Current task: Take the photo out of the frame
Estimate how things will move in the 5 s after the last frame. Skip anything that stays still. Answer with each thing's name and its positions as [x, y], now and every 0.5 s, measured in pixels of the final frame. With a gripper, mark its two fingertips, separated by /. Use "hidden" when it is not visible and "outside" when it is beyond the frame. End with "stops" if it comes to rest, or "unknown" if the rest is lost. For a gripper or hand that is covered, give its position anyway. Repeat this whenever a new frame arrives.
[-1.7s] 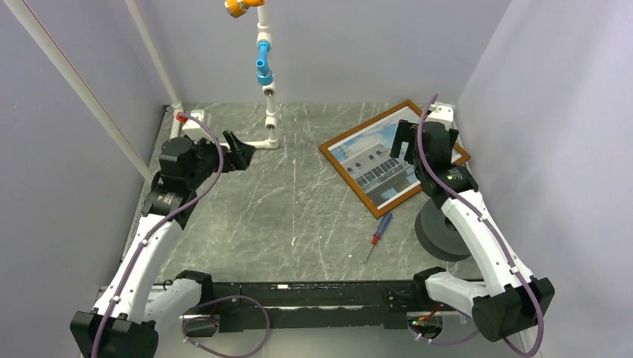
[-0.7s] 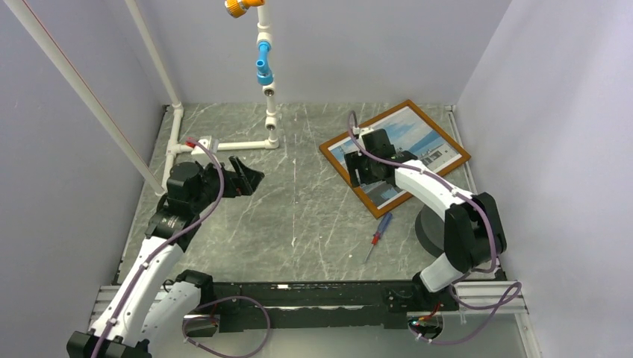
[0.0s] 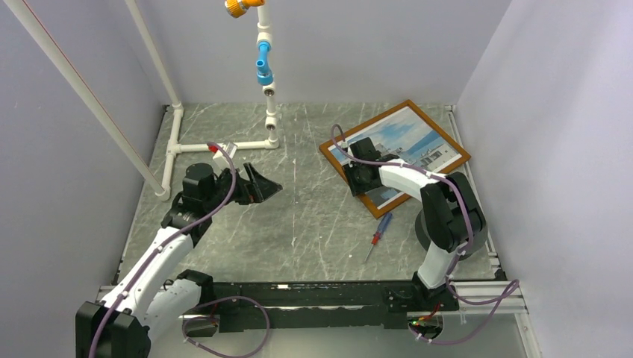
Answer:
wooden picture frame: [394, 154] [390, 154] [387, 153] [366, 159] [345, 167] [332, 171] [321, 175] [320, 177] [315, 177] stops
robot's left gripper: [264, 187]/[281, 186] [270, 193]/[286, 191] [269, 196]/[285, 192] [271, 203]/[284, 190] [271, 204]/[282, 189] [266, 198]/[276, 184] [267, 191]/[274, 182] [266, 192]/[269, 187] [258, 188]/[261, 184] stops
robot's right gripper: [352, 193]/[361, 190] [355, 192]/[359, 190] [346, 187]/[350, 184] [321, 191]/[325, 188] [305, 206]/[309, 203] [288, 208]/[292, 205] [282, 214]/[286, 211] [273, 220]/[293, 202] [307, 247]/[321, 216] [315, 240]/[321, 216] [307, 221]/[312, 206]

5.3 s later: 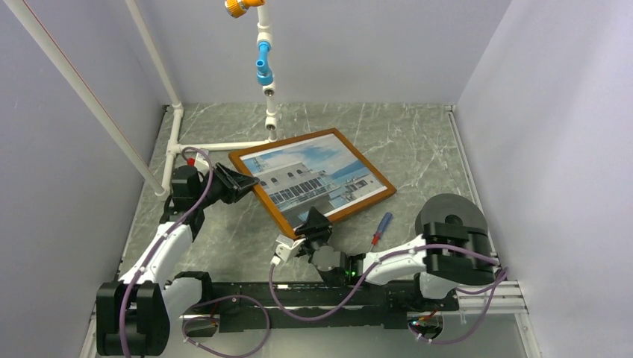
wooden picture frame: [314, 177] [314, 175] [297, 175] [280, 179] [268, 185] [292, 179] [306, 180] [306, 184] [294, 186] [280, 185] [279, 189]
robot's left gripper: [256, 184]/[258, 179] [250, 183]/[257, 174] [208, 155]/[230, 147] [175, 151]/[204, 145] [177, 156]/[205, 149] [186, 156]/[212, 150] [196, 159]/[221, 153] [209, 171]/[231, 164] [216, 179]/[237, 172] [217, 183]/[238, 176] [218, 187]/[239, 180]
robot's right gripper: [306, 216]/[309, 207] [306, 216]/[307, 210] [293, 211]/[297, 205] [285, 205]/[291, 198] [290, 192]/[296, 187] [334, 174]/[340, 174] [355, 179]/[359, 181] [361, 193]/[363, 197] [340, 198]/[342, 203] [325, 202]/[327, 207] [326, 211]/[329, 218]

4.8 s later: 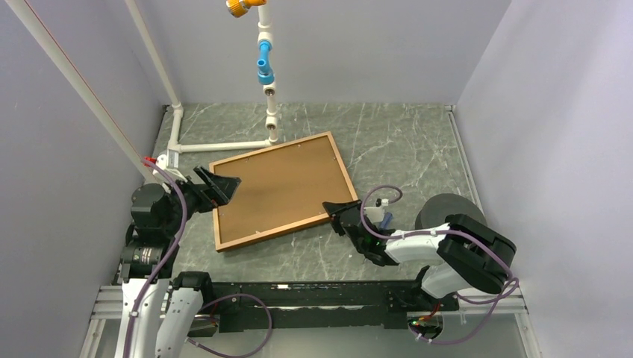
blue and red screwdriver: [378, 235] [378, 235] [378, 235] [378, 236] [380, 237] [380, 238] [371, 230] [346, 212] [327, 215] [319, 230] [322, 244]
robot's left gripper: [217, 184]/[238, 178] [218, 190]/[240, 183] [227, 202]/[247, 195] [255, 222]/[274, 218] [286, 235]/[306, 236] [300, 237]/[319, 241] [303, 233]/[322, 237] [317, 237]/[333, 240] [324, 244]/[330, 245] [320, 255]/[320, 255] [317, 271]/[317, 271]
robot's right gripper: [325, 206]/[327, 211] [321, 217]/[333, 231] [340, 235]/[362, 243] [377, 218]/[395, 227] [377, 225]/[390, 231] [380, 224]/[384, 227] [377, 218]/[382, 220] [338, 196]/[341, 197] [318, 201]/[320, 202] [321, 205]/[336, 199] [329, 239]/[331, 231]

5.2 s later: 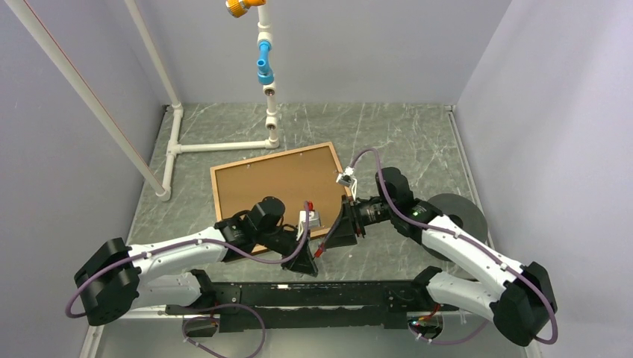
blue and red screwdriver: [323, 246] [334, 224] [345, 202] [358, 185] hidden hidden hidden hidden hidden hidden hidden
robot's left gripper: [317, 273]/[317, 273] [316, 274]/[316, 274] [291, 230]/[304, 242] [277, 238]/[295, 243] [276, 240]/[298, 243] [276, 239]/[298, 241] [273, 239]/[296, 240] [274, 238]/[297, 239] stops
robot's right gripper: [324, 245]/[325, 239] [320, 244]/[321, 241] [340, 200]/[345, 199] [351, 179]/[357, 178] [343, 166]/[349, 166] [339, 167]/[346, 166] [337, 162]/[343, 161] [335, 160]/[341, 159] [330, 158]/[337, 157] stops

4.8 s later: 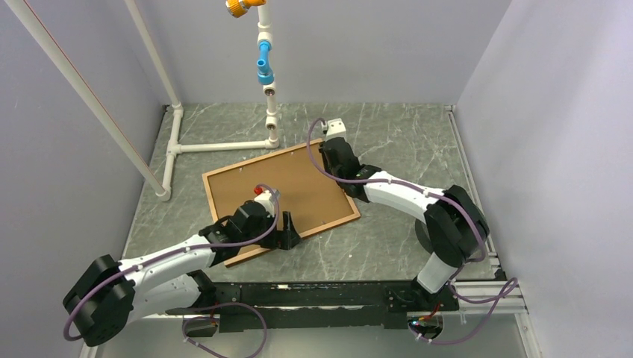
wooden picture frame: [278, 198] [278, 198] [278, 198] [277, 198] [277, 198] [277, 198] [277, 198] [277, 198] [290, 190] [311, 207] [313, 208]
blue and red screwdriver: hidden hidden hidden hidden hidden [337, 173] [335, 182] [336, 186] [338, 182] hidden hidden
robot's left gripper: [279, 237]/[301, 240] [278, 239]/[300, 241] [279, 238]/[300, 240] [279, 238]/[301, 240] [274, 236]/[296, 238] [222, 216]/[248, 204] [207, 234]/[222, 220] [210, 220]/[216, 215] [230, 210]/[232, 210] [247, 213]/[248, 213] [249, 212]/[250, 212]
robot's right gripper: [327, 158]/[333, 157] [328, 158]/[334, 157] [329, 157]/[335, 156] [326, 155]/[332, 154] [322, 155]/[328, 153] [331, 168]/[337, 166] [330, 179]/[336, 177] [331, 183]/[336, 182] [332, 179]/[338, 178] [343, 150]/[349, 150] [333, 153]/[339, 152]

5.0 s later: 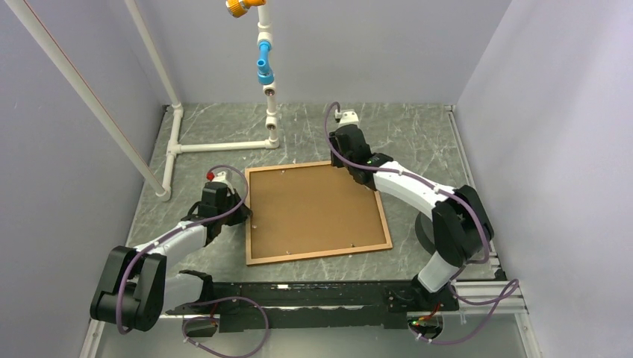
blue and red screwdriver: hidden hidden hidden hidden hidden [300, 201] [275, 208] [269, 210] [267, 213] [269, 218] hidden
robot's right gripper: [333, 153]/[339, 152] [335, 153]/[341, 152] [339, 152]/[345, 152] [339, 154]/[345, 153] [341, 166]/[347, 165] [299, 195]/[304, 193] [268, 206]/[273, 204] [263, 208]/[268, 205] [259, 213]/[265, 210] [262, 219]/[267, 216] [260, 222]/[265, 218]

